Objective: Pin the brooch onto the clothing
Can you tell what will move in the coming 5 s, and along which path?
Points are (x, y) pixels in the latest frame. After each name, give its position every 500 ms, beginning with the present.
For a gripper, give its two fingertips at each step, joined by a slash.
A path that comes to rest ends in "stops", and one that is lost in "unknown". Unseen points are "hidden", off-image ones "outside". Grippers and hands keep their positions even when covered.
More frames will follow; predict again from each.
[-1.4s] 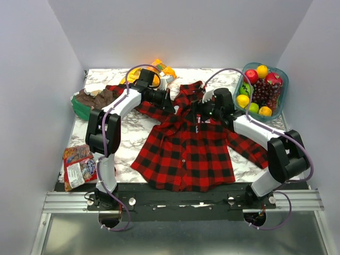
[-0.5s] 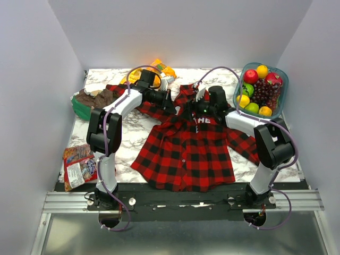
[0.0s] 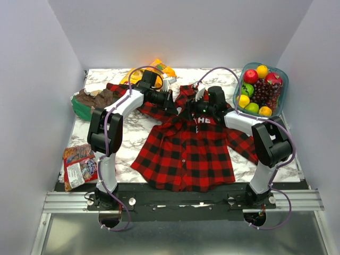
robot's left gripper: (178, 113)/(178, 113) (178, 112)/(178, 112) (178, 112)/(178, 112) (178, 114)/(178, 114) (178, 115)/(178, 115) (179, 116)/(179, 116) (180, 118)/(180, 118) stops
robot's right gripper: (179, 115)/(186, 110) (179, 113)/(184, 110) (179, 112)/(182, 110) (179, 113)/(181, 111) (179, 115)/(180, 114) (179, 116)/(180, 115) (180, 118)/(181, 117) (180, 119)/(181, 118) (180, 119)/(181, 118) (181, 118)/(181, 118) (183, 116)/(183, 116)

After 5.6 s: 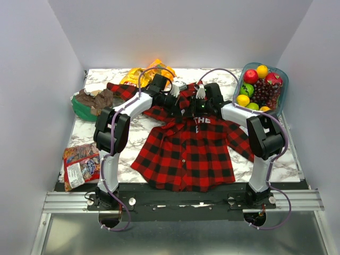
round brooch: (183, 112) (183, 111) (183, 110) (183, 110) (183, 110) (183, 111) (183, 115) (183, 118) stops
robot's right gripper: (184, 115)/(185, 115) (184, 114)/(185, 114) (185, 114)/(185, 114) (185, 114)/(185, 114) (183, 114)/(183, 114) (183, 114)/(183, 114) (185, 116)/(187, 116) (187, 116)/(193, 114) (185, 121)/(189, 118) stops

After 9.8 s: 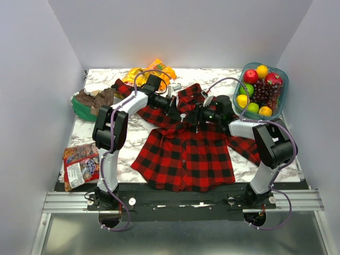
robot's left gripper: (182, 119)/(182, 119) (182, 119)/(182, 119) (181, 118)/(181, 118) (181, 118)/(181, 118) (181, 117)/(181, 117) (181, 117)/(181, 117) (181, 116)/(181, 116) (181, 116)/(181, 116) (180, 116)/(180, 116) (179, 115)/(183, 118) (151, 100)/(164, 104)
robot's right gripper: (184, 118)/(188, 117) (183, 117)/(186, 116) (183, 117)/(185, 117) (184, 116)/(185, 116) (184, 116)/(185, 116) (184, 116)/(186, 116) (184, 115)/(185, 115) (184, 115)/(185, 115) (184, 115)/(186, 115) (186, 109)/(193, 109) (199, 113)/(208, 112)

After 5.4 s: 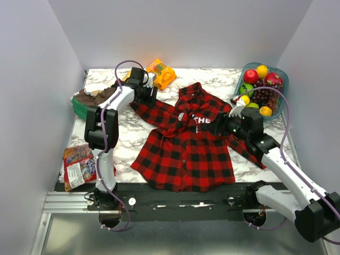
round brooch: (181, 116) (181, 116) (176, 113) (171, 111) (157, 106) (156, 107) stops
red and black plaid shirt: (190, 140) (190, 140) (189, 140) (187, 138) (183, 134) stops
robot's left gripper: (145, 103)/(155, 106) (150, 104)/(157, 106) (148, 103)/(148, 103) (143, 98)/(143, 98) (120, 71)/(120, 71) (115, 76)/(128, 78) (138, 83)/(154, 86) (141, 106)/(156, 109) (139, 104)/(155, 107) (140, 103)/(156, 107) (142, 104)/(158, 108)
robot's right gripper: (205, 126)/(214, 124) (206, 132)/(215, 130) (207, 133)/(215, 131) (208, 134)/(216, 133) (207, 136)/(217, 136) (209, 136)/(219, 136) (208, 148)/(219, 149) (206, 162)/(213, 162) (206, 172)/(206, 172) (197, 160)/(209, 161) (237, 131)/(249, 138)

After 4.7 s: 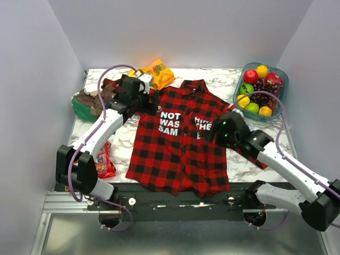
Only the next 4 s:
robot's left gripper: (141, 103)/(157, 108) (143, 104)/(159, 109) (146, 104)/(161, 109) (146, 104)/(161, 109) (145, 104)/(161, 109) (141, 101)/(157, 105) (124, 96)/(140, 96) (121, 87)/(138, 91) (120, 86)/(137, 90)
robot's right gripper: (206, 138)/(218, 142) (239, 137)/(250, 143) (243, 144)/(248, 146) (252, 141)/(252, 141) (262, 137)/(262, 137) (254, 132)/(268, 136) (246, 118)/(260, 122) (249, 109)/(263, 112) (247, 110)/(262, 112)

